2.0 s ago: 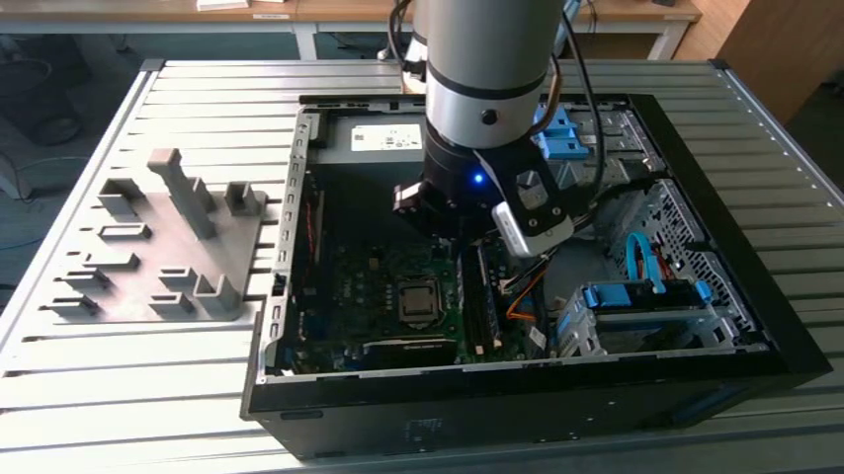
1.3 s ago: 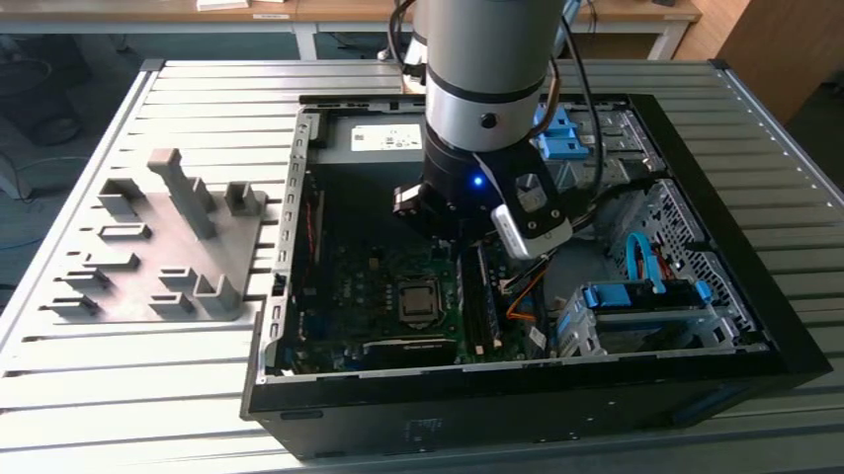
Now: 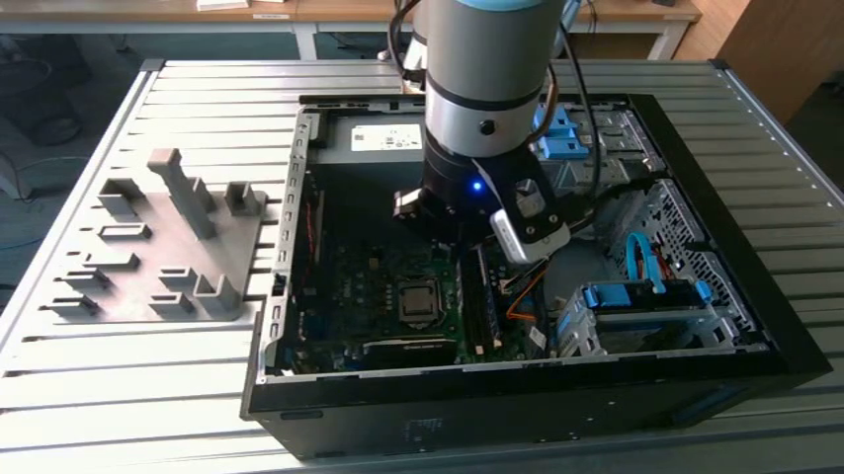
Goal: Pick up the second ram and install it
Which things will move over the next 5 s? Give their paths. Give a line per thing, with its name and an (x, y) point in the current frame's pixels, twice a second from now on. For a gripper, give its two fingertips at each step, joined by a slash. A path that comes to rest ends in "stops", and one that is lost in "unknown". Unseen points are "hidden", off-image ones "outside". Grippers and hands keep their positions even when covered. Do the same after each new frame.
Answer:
RAM stick: (459, 274) (459, 276) (459, 279) (459, 280) (459, 282) (459, 284) (459, 285) (459, 286) (459, 288) (461, 289) (466, 291)
gripper: (460, 261)/(456, 261) (460, 262)/(456, 262) (459, 265)/(456, 265) (459, 268)/(455, 268) (459, 270)/(455, 270) (459, 271)/(455, 271) (458, 272)/(455, 272) (458, 273)/(455, 273) (458, 275)/(454, 275) (459, 276)/(455, 276) (464, 280)/(461, 280)

